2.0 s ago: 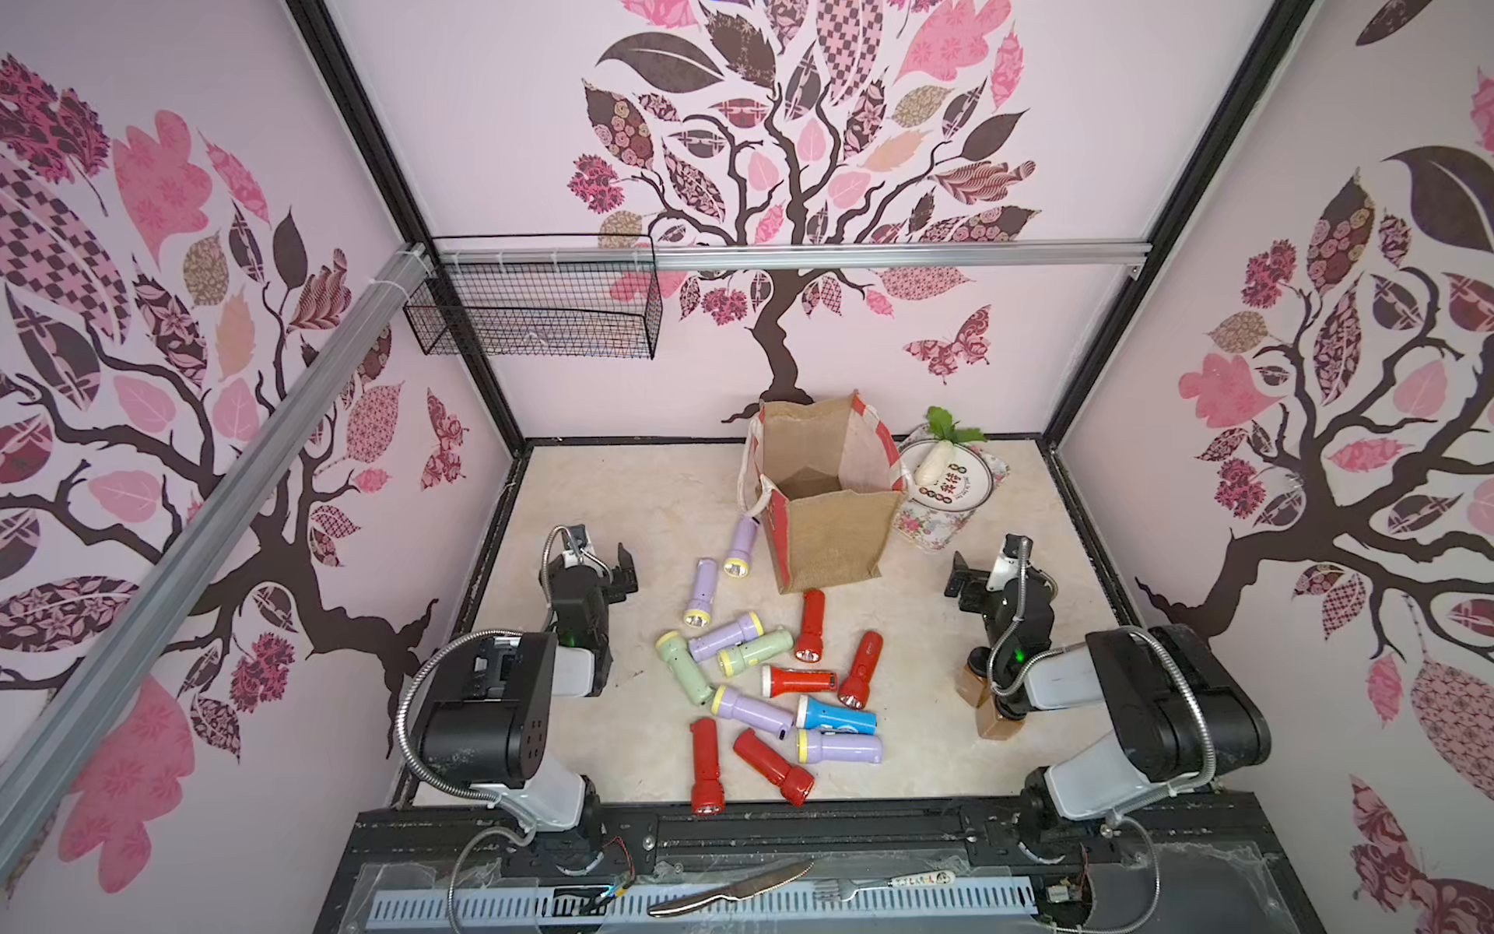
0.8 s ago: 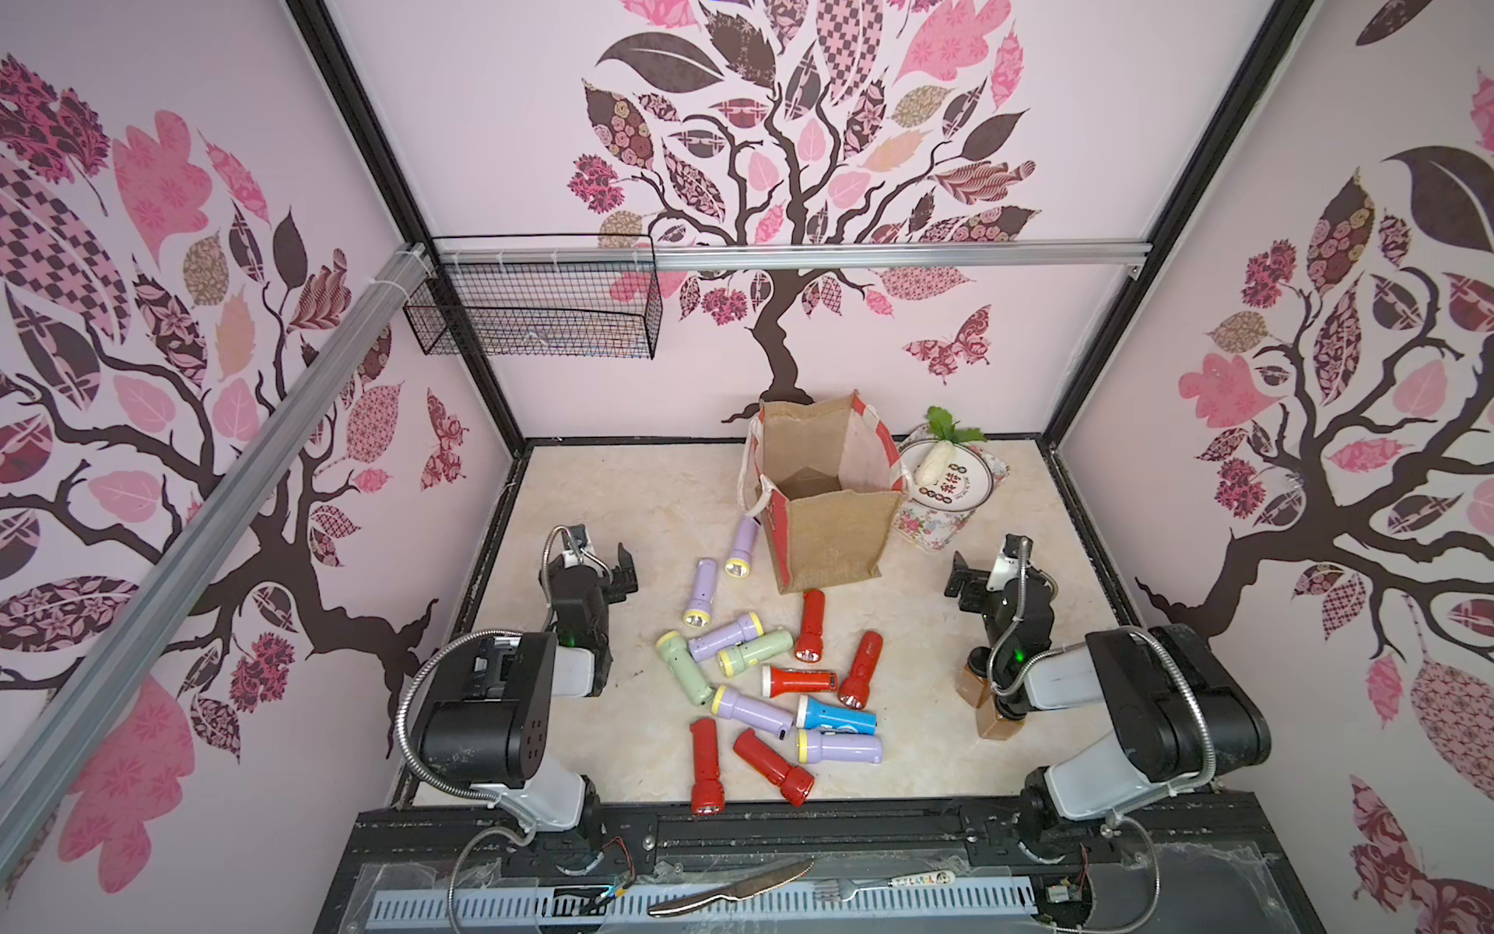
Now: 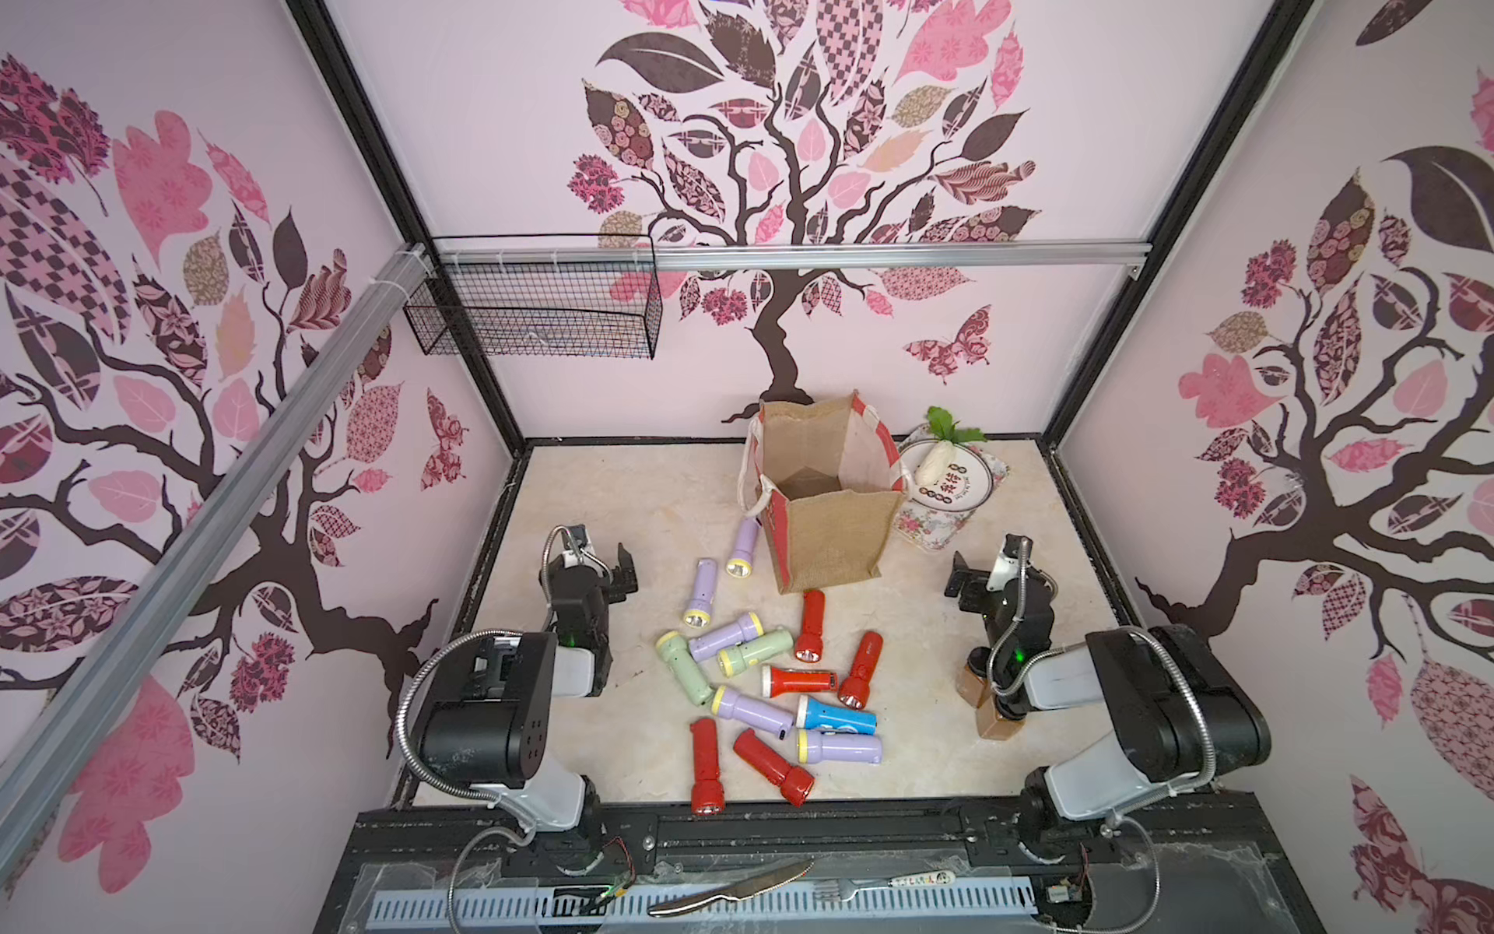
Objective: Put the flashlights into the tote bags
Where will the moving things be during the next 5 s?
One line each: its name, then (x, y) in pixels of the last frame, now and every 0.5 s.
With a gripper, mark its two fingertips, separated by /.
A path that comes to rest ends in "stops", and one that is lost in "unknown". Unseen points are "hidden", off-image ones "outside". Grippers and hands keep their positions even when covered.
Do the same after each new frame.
purple flashlight: (703, 591) (703, 591) (703, 591) (703, 591) (703, 591) (703, 591) (703, 591) (700, 591) (693, 591) (684, 579) (694, 506)
left gripper: (572, 544)/(621, 544) (571, 544)/(620, 544) (571, 544)/(620, 543) (582, 542)/(628, 538) (610, 547)/(652, 533) (637, 561)/(681, 546) (661, 565)/(703, 549) (668, 572)/(710, 558) (677, 574)/(705, 567) (670, 560)/(698, 556) (677, 489)/(705, 482)
right gripper: (957, 553)/(1006, 556) (958, 553)/(1007, 556) (960, 546)/(1009, 549) (955, 512)/(1001, 517) (911, 504)/(952, 512) (865, 551)/(904, 571) (824, 591)/(861, 619) (810, 593)/(850, 621) (810, 574)/(850, 607) (808, 560)/(850, 595) (824, 539)/(861, 574)

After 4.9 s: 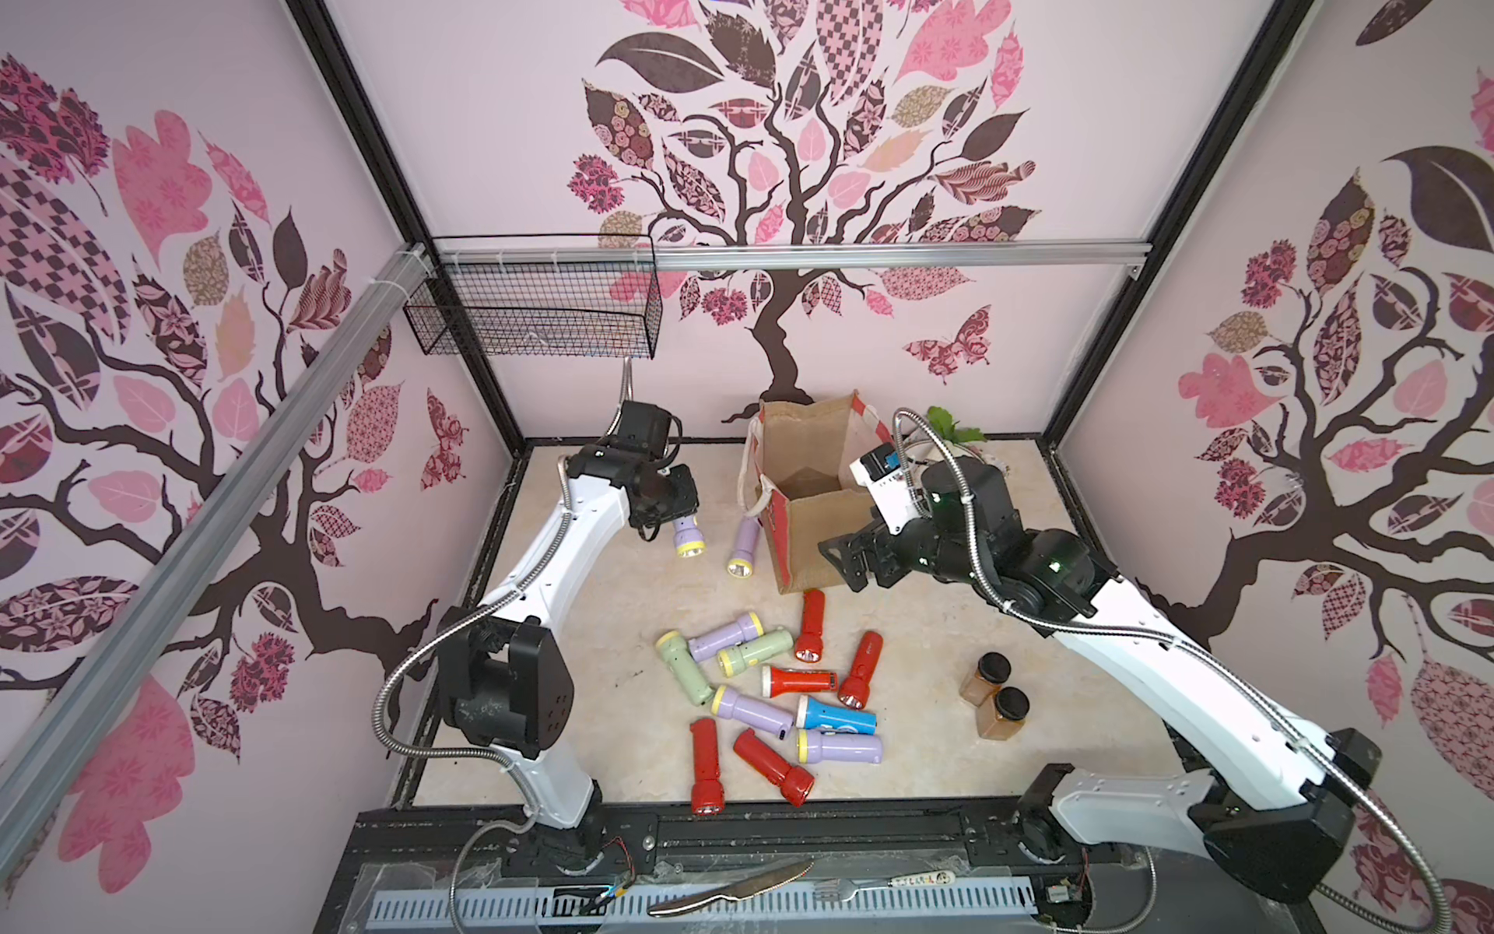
purple flashlight: (684, 523) (733, 437) (801, 451) (801, 476) hidden hidden hidden hidden hidden hidden hidden
purple flashlight: (745, 544) (745, 544) (745, 544) (745, 544) (745, 544) (741, 544) (723, 544) (705, 544) (695, 544) stops
left gripper: (668, 507)/(696, 500) (714, 420)/(742, 413) (784, 434)/(812, 430) (787, 465)/(815, 460) (787, 486)/(818, 478) (771, 487)/(811, 474) (728, 485)/(768, 474) (685, 482)/(725, 474) (660, 504)/(700, 497) (670, 532)/(707, 525) (679, 529)/(707, 524)
right gripper: (819, 544)/(857, 579) (845, 518)/(878, 553) stops

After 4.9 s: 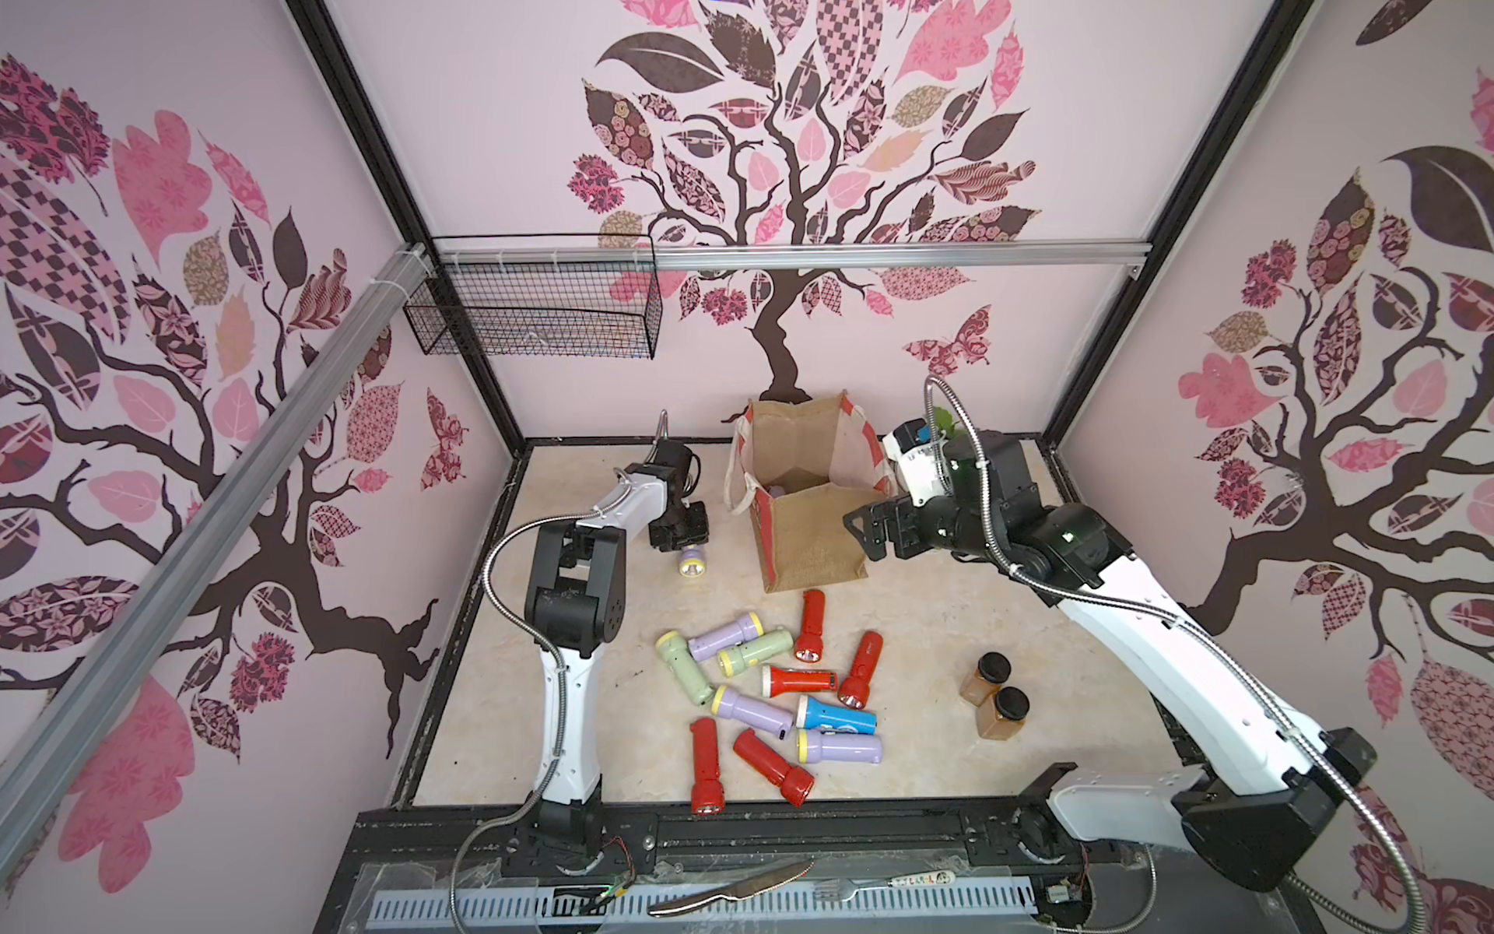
purple flashlight: (693, 544) (690, 539) (693, 517) (725, 467) (774, 450) hidden hidden hidden hidden hidden hidden
left gripper: (679, 530)/(707, 525) (676, 523)/(704, 519) (677, 500)/(705, 495) (709, 449)/(737, 443) (758, 433)/(787, 428) (784, 463)/(813, 457) (783, 483)/(818, 474) (784, 469)/(824, 462) (760, 437)/(799, 430) (712, 482)/(754, 474) (654, 627)/(700, 618)
right gripper: (843, 516)/(875, 551) (841, 513)/(874, 548) (842, 521)/(873, 555) (844, 531)/(874, 563) (845, 535)/(877, 568) (846, 537)/(878, 570) (849, 534)/(879, 568) (852, 530)/(882, 565) (851, 530)/(882, 565) (846, 539)/(879, 573) (839, 565)/(872, 597)

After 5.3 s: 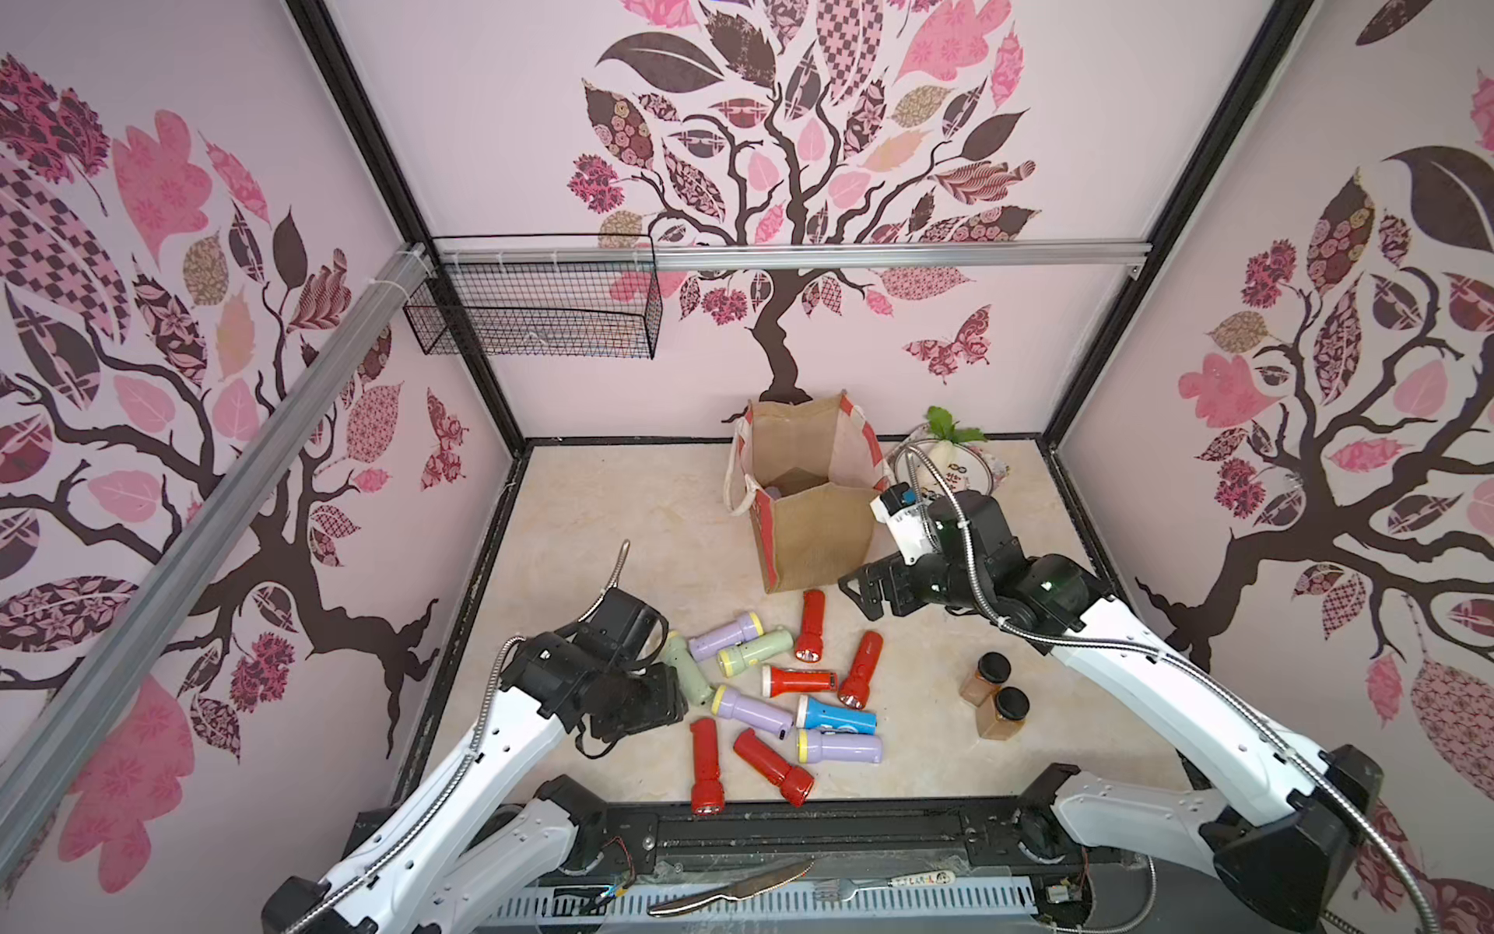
red flashlight: (705, 766) (705, 766) (705, 766) (703, 766) (696, 766) (701, 692) (722, 585) (747, 517) (773, 475) (789, 458) (789, 471)
left gripper: (640, 698)/(686, 691) (658, 716)/(704, 709) (677, 733)/(721, 726) (682, 740)/(717, 736) (679, 738)/(712, 736) (687, 663)/(718, 661) (706, 555)/(737, 552) (730, 489)/(760, 487) (757, 452)/(785, 450) (776, 437)/(804, 434) (778, 451)/(806, 448)
right gripper: (838, 581)/(871, 614) (833, 614)/(873, 648) (829, 647)/(875, 682) (829, 644)/(875, 679) (829, 642)/(875, 677) (835, 632)/(881, 671) (837, 623)/(882, 664) (836, 617)/(880, 658) (833, 614)/(877, 654) stops

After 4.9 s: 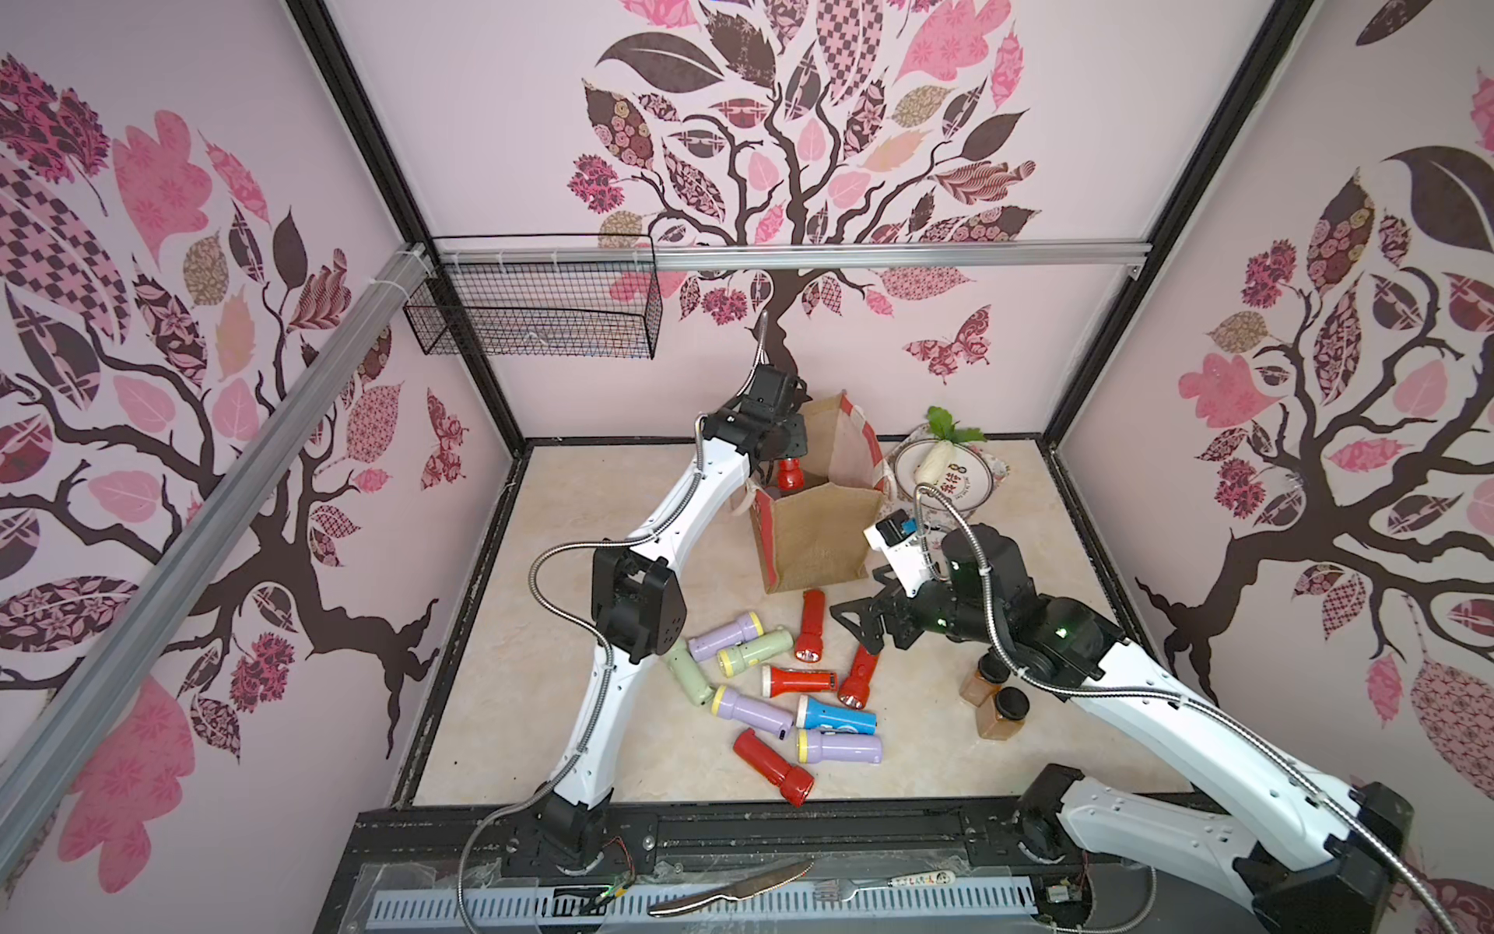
left gripper: (777, 446)/(805, 444) (782, 469)/(810, 465) (780, 486)/(817, 479) (780, 470)/(819, 463) (780, 427)/(822, 423) (773, 402)/(815, 395) (717, 455)/(761, 448) (663, 546)/(710, 537) (642, 598)/(689, 588) (645, 619)/(687, 609) (650, 629)/(689, 620)
right gripper: (829, 609)/(873, 647) (831, 607)/(875, 644) (833, 605)/(875, 644) (835, 599)/(877, 639) (838, 598)/(878, 635) (843, 595)/(880, 633) (852, 602)/(889, 640) (845, 626)/(885, 656) (840, 644)/(880, 672) stops

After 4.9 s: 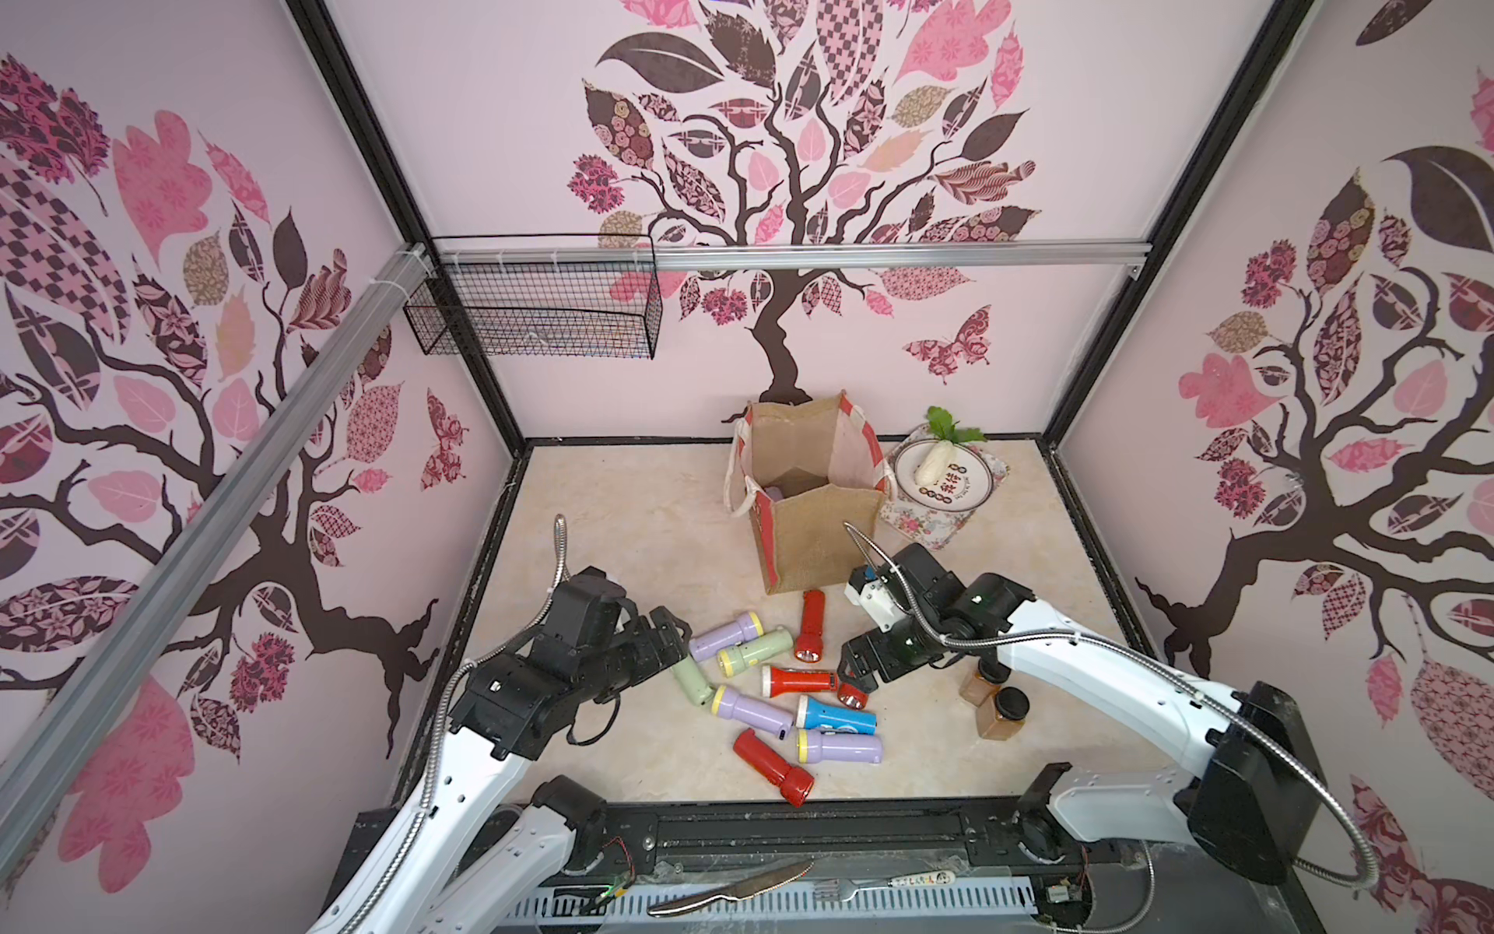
red flashlight: (861, 670) (861, 670) (861, 670) (861, 670) (861, 670) (868, 669) (876, 668) (879, 668) (882, 670) (882, 646) (861, 545)
left gripper: (649, 630)/(689, 621) (653, 623)/(693, 613) (663, 616)/(703, 607) (679, 614)/(719, 605) stops
right gripper: (836, 656)/(868, 684) (838, 639)/(880, 643) (839, 638)/(888, 639) (843, 644)/(892, 649) (850, 646)/(886, 651) (855, 646)/(886, 649) (857, 645)/(888, 647) (861, 648)/(893, 648) (865, 651)/(897, 651) (863, 627)/(896, 627) (843, 525)/(875, 526)

